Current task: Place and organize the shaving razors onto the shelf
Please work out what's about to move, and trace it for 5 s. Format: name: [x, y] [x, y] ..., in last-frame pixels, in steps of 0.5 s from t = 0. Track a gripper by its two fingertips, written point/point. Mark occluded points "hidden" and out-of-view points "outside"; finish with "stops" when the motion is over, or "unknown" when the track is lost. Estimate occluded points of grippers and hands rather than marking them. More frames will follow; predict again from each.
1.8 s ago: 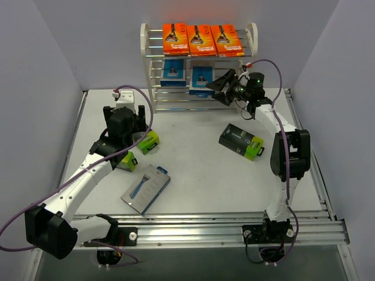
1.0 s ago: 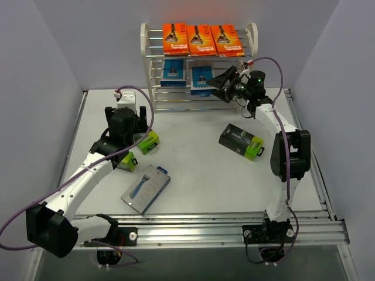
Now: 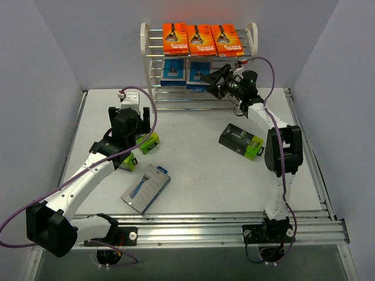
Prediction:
robot's right gripper: [201, 78]/[204, 87] [201, 77]/[204, 86] [201, 74]/[204, 83] [201, 73]/[204, 82] [201, 76]/[204, 85] [206, 91]/[210, 98] [167, 148]/[178, 147] [158, 175]/[170, 172] [153, 176]/[164, 172] [157, 175]/[162, 174] [159, 174]/[162, 173]

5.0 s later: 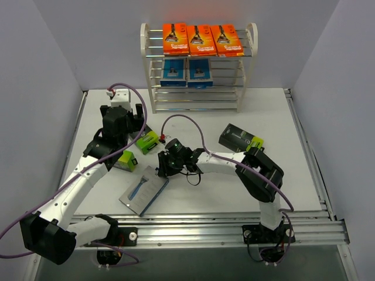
blue and grey razor box: [144, 190] [154, 185] [156, 184] [156, 184] [156, 184] [156, 184] [156, 184] [156, 184] [159, 183] [176, 172] [191, 165]
robot's left gripper: [118, 117]/[140, 116] [119, 117]/[141, 116] [120, 117]/[142, 117] [121, 118]/[143, 117] [122, 118]/[144, 117] [123, 118]/[145, 118] [123, 118]/[145, 118] [123, 119]/[145, 118] [123, 119]/[145, 118] [124, 119]/[146, 118] [138, 121]/[158, 123]
robot's right gripper: [160, 174]/[163, 173] [183, 172]/[183, 172] [192, 173]/[198, 173] [180, 172]/[190, 172] [173, 172]/[183, 173] [171, 169]/[179, 171] [171, 170]/[178, 171] [171, 170]/[173, 171] [173, 170]/[176, 170] [190, 162]/[192, 162] [206, 153]/[208, 154]

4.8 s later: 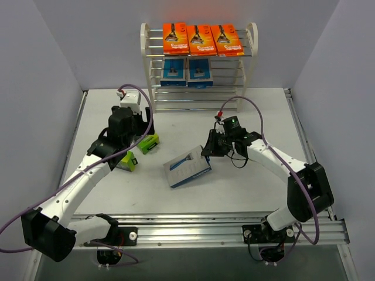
blue and grey razor box: [187, 167] [197, 162] [206, 158] [206, 159] [213, 167] stops
robot's left gripper: [131, 119]/[153, 121] [148, 124]/[167, 129] [177, 133]/[191, 143] [189, 146]/[197, 163] [190, 148]/[198, 165] [194, 157]/[201, 174] [198, 167]/[200, 171] [197, 171]/[197, 171] stops
robot's right gripper: [203, 154]/[204, 154] [216, 149]/[218, 149] [218, 145]/[219, 145] [217, 145]/[217, 145] [214, 147]/[214, 147] [223, 160]/[232, 163] [241, 160]/[246, 164] [241, 163]/[244, 166] [240, 163]/[242, 166] [238, 162]/[240, 165] [234, 162]/[236, 164]

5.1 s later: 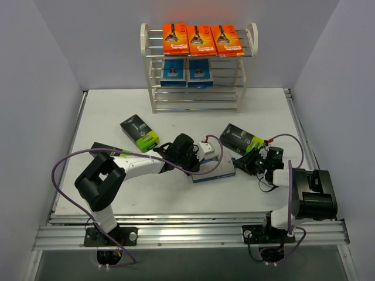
blue and grey razor box: [213, 167] [213, 167] [214, 155] [230, 150] [216, 162] [216, 169] [216, 169] [206, 180] [205, 177] [196, 162] [178, 141]
robot's left gripper: [199, 171]/[199, 171] [198, 169]/[200, 172] [197, 151]/[204, 166] [197, 153]/[202, 172] [199, 158]/[200, 179] [198, 158]/[199, 179] [197, 153]/[199, 175] [202, 158]/[200, 176] [202, 166]/[200, 175] [190, 147]/[194, 156] [178, 138]/[184, 145]
robot's right gripper: [234, 162]/[235, 164] [235, 162]/[235, 162] [232, 143]/[232, 143] [230, 139]/[230, 139] [223, 145]/[223, 145] [221, 155]/[221, 155] [218, 162]/[218, 162] [212, 166]/[212, 166] [212, 163]/[212, 163] [210, 150]/[222, 143] [202, 140]/[215, 142]

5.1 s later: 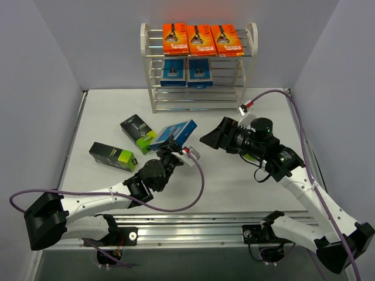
blue and grey razor box: [173, 135] [175, 136] [175, 138] [174, 138] [173, 138] [172, 139] [171, 140] [170, 140] [170, 143] [170, 146] [173, 146]
robot's left gripper: [173, 135]/[180, 141] [177, 139]/[183, 143] [181, 143]/[186, 147] [183, 144]/[187, 149] [184, 146]/[187, 150] [183, 146]/[186, 150] [183, 146]/[186, 150] [182, 146]/[185, 150] [181, 146]/[186, 151] [180, 144]/[187, 152] [180, 144]/[189, 155]
robot's right gripper: [201, 139]/[213, 142] [199, 135]/[210, 141] [197, 132]/[207, 138] [194, 132]/[202, 137] [194, 134]/[201, 139] [192, 139]/[200, 144] [192, 140]/[195, 143] stops

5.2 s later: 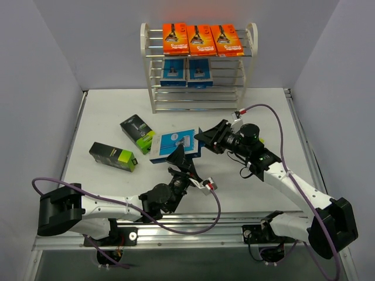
blue and grey razor box: [175, 146] [196, 136] [225, 122] [239, 111] [244, 101] [243, 92] [240, 84] [239, 81] [239, 79] [237, 79] [236, 79]
robot's left gripper: [182, 145]/[191, 157] [182, 148]/[192, 161] [160, 128]/[178, 138] [129, 121]/[151, 123] [128, 129]/[151, 131] [130, 130]/[153, 132] [131, 130]/[154, 133] [134, 131]/[157, 135] [137, 132]/[160, 136] stops
robot's right gripper: [196, 136]/[198, 139] [215, 127]/[217, 131] [246, 117]/[246, 121] [261, 110]/[261, 114] [269, 101]/[269, 105] [260, 93]/[260, 97] [261, 86]/[261, 90] [258, 80]/[258, 84] [253, 81]/[254, 84] [252, 80]/[252, 83] [250, 82]/[251, 85]

